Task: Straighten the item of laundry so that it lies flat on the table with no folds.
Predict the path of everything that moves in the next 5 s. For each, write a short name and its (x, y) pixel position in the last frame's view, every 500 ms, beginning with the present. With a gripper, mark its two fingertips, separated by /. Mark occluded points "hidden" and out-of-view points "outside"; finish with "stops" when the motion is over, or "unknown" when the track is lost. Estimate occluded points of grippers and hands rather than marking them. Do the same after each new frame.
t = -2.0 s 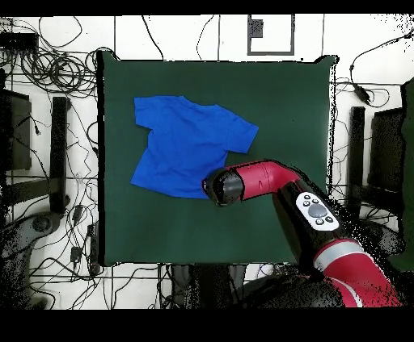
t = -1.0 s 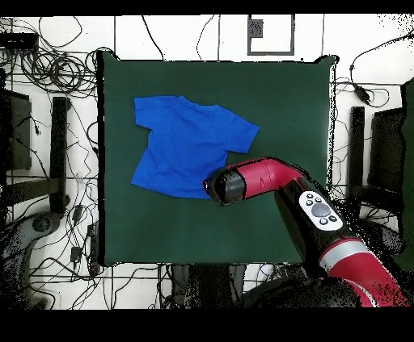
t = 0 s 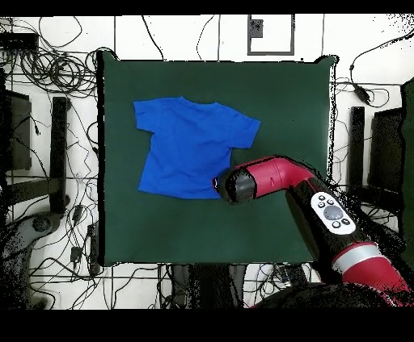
blue T-shirt: (192, 146) (199, 146) (205, 146) (217, 151) stops
gripper: (223, 179)/(234, 175) (236, 174)/(247, 170) (246, 170)/(258, 166) (263, 171)/(275, 168) (272, 176)/(286, 173) (270, 174)/(283, 171) (267, 177)/(280, 174) (259, 180)/(272, 177) (254, 181)/(267, 178) (252, 181)/(264, 177) (242, 184)/(254, 181)

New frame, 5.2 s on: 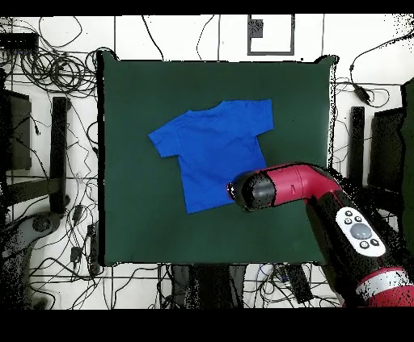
gripper: (237, 186)/(249, 183) (233, 188)/(244, 184) (235, 186)/(246, 183) (242, 188)/(253, 185) (242, 191)/(253, 187) (242, 191)/(253, 187) (242, 191)/(253, 187) (242, 191)/(253, 187) (247, 193)/(258, 189) (262, 205)/(273, 201) (272, 217)/(283, 214)

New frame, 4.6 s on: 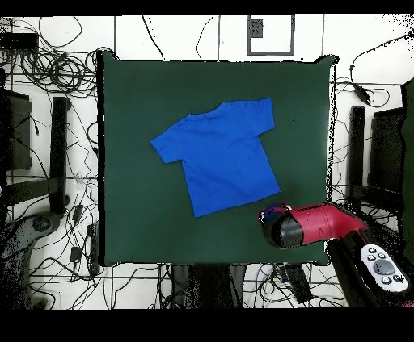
gripper: (267, 211)/(279, 207) (271, 218)/(283, 215) (273, 216)/(285, 214) (272, 212)/(285, 211) (264, 204)/(277, 202) (254, 194)/(266, 191) (238, 175)/(250, 172) (221, 157)/(234, 153) (207, 147)/(219, 144) (195, 144)/(208, 140) (181, 142)/(194, 139)

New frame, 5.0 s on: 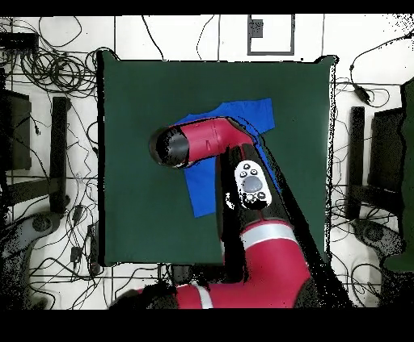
gripper: (181, 142)/(193, 138) (165, 132)/(177, 128) (168, 116)/(181, 114) (178, 115)/(192, 113) (181, 117)/(194, 115) (181, 121)/(194, 119) (181, 122)/(194, 120) (173, 123)/(186, 120) (158, 129)/(170, 126) (160, 128)/(172, 126) (163, 127)/(175, 125)

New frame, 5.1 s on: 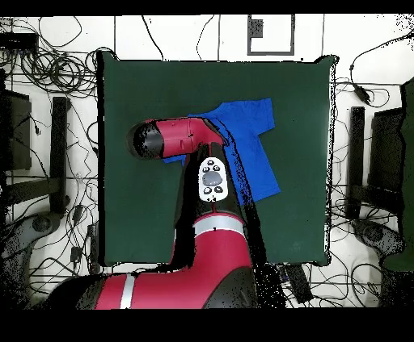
gripper: (163, 127)/(175, 125) (165, 128)/(177, 126) (161, 129)/(173, 127) (159, 134)/(171, 132) (159, 134)/(171, 132) (158, 133)/(170, 132) (158, 133)/(170, 132) (158, 132)/(170, 131) (157, 132)/(169, 132) (154, 131)/(166, 131) (154, 131)/(166, 131)

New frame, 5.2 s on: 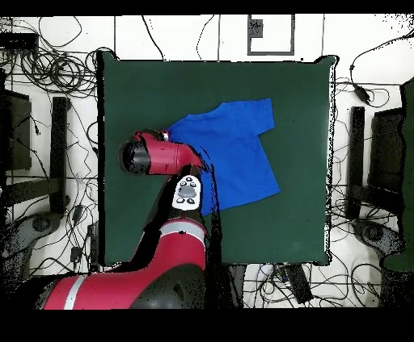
gripper: (153, 129)/(165, 129) (149, 119)/(162, 120) (159, 117)/(172, 118) (166, 127)/(179, 128) (165, 127)/(178, 127) (164, 134)/(177, 135) (162, 141)/(174, 141) stops

